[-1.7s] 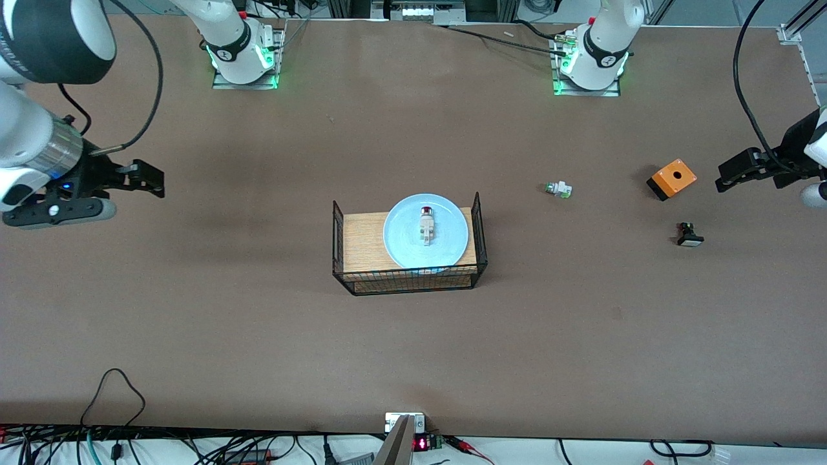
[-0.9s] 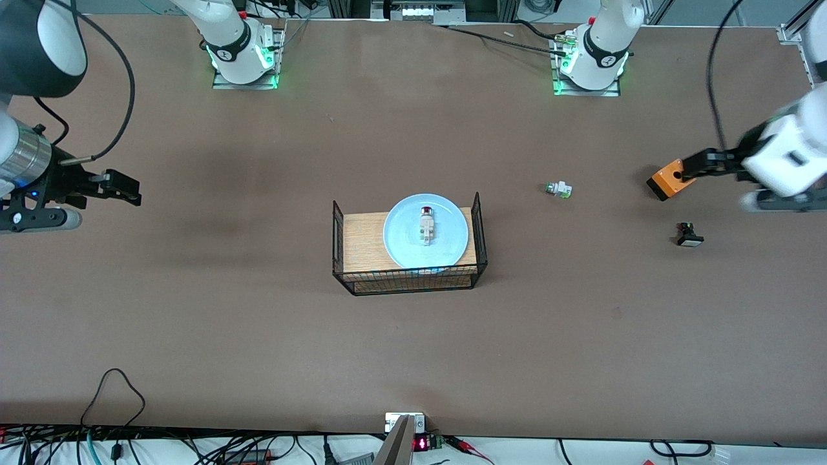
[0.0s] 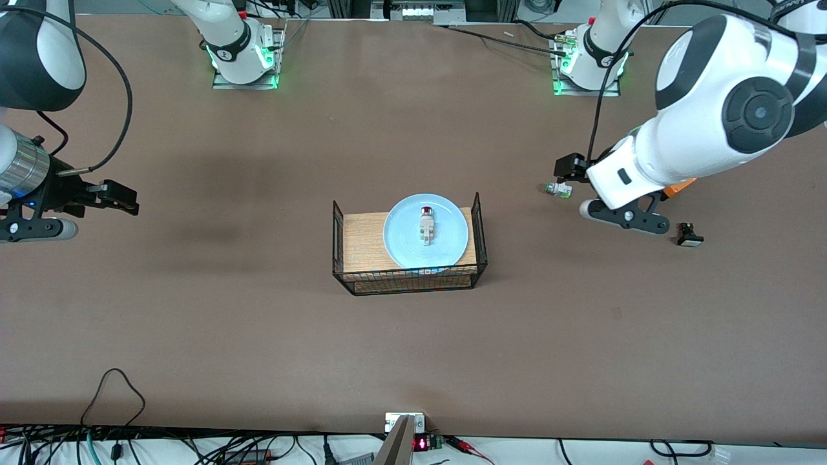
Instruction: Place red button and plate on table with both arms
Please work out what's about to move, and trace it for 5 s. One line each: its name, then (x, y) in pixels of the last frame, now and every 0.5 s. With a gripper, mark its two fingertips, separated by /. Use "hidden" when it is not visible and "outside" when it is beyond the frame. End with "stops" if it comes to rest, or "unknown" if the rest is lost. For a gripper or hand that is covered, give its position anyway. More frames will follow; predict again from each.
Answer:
red button with white body: (426, 226) hidden hidden hidden hidden hidden hidden hidden hidden (560, 223) (594, 226)
robot's left gripper: (560, 178)/(605, 190) (508, 179)/(553, 188) (434, 185)/(477, 190) (412, 218)/(453, 221) (413, 228)/(452, 231) (411, 227)/(449, 230) (416, 229)/(436, 230) (416, 232)/(430, 232) (440, 210)/(457, 210) (528, 226)/(545, 223) (636, 237)/(653, 234)
robot's right gripper: (84, 213)/(134, 211) (82, 213)/(132, 210) (72, 211)/(123, 210) (76, 203)/(127, 201) (89, 206)/(138, 204) (131, 231)/(172, 229) (170, 231)/(212, 227) (249, 200)/(291, 206) (292, 196)/(332, 206) (319, 204)/(360, 211) (345, 218)/(385, 225)

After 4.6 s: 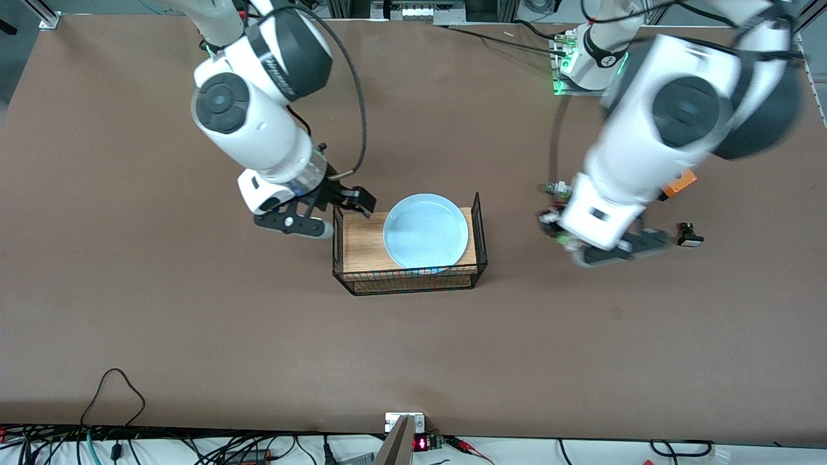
red button with white body: (560, 223) (605, 227) (650, 230) (679, 232) (654, 232) (630, 231) (620, 227) (612, 225) stops
light blue plate: (425, 234) (425, 234) (425, 234) (425, 234) (427, 234) (427, 234) (422, 232) (412, 227) (388, 198) (346, 171) (238, 175)
robot's left gripper: (555, 233)/(573, 230) (655, 237)/(672, 234) (684, 227)/(700, 224) (665, 233)/(680, 231) (642, 227)/(655, 226) (621, 234)/(632, 234) (609, 230)/(620, 229) (601, 229)/(619, 229) (613, 231)/(647, 231) (643, 233)/(683, 233) (679, 226)/(723, 224)
robot's right gripper: (327, 208)/(368, 214) (353, 220)/(391, 230) (370, 223)/(406, 236) (375, 225)/(405, 237) (383, 228)/(400, 235) (386, 229)/(397, 234) (395, 221)/(398, 223) (378, 208)/(379, 208) (365, 169)/(366, 169) (309, 141)/(311, 142) (186, 159)/(187, 160)

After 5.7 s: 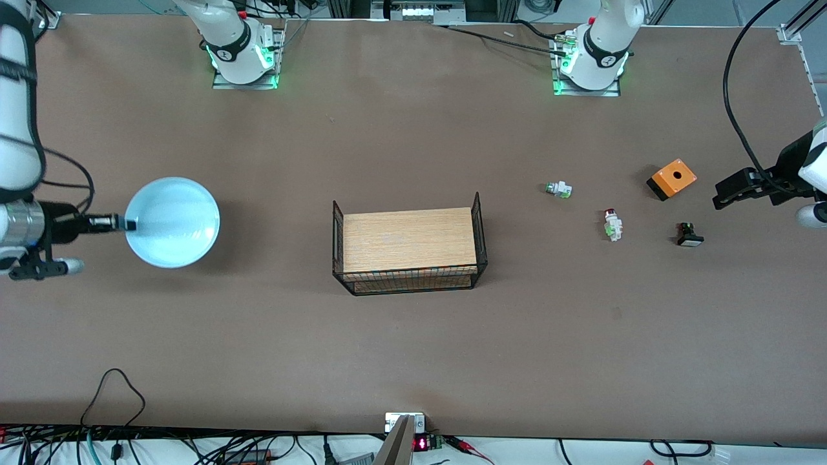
light blue plate: (172, 222) (190, 266) (197, 271) (204, 275) stops
robot's right gripper: (132, 226)/(133, 226) (157, 273)/(157, 273) (169, 280)/(169, 279) (170, 285)/(178, 284) (155, 296)/(177, 293) (131, 283)/(158, 283) (66, 184)/(118, 179) (40, 173)/(96, 171) (21, 141)/(84, 140) (10, 118)/(75, 118) outside/(60, 95)

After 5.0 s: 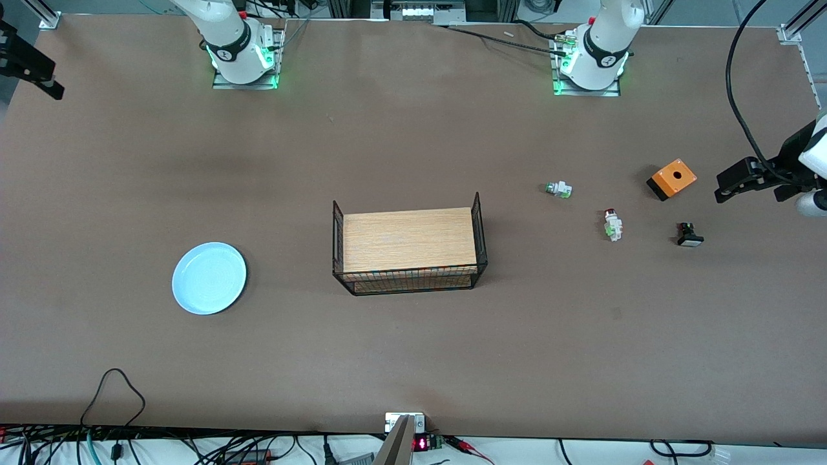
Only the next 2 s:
robot's right gripper: outside/(60, 95) (34, 108)/(90, 109) (67, 153)/(117, 153) (53, 154)/(105, 153) (54, 144)/(105, 144)

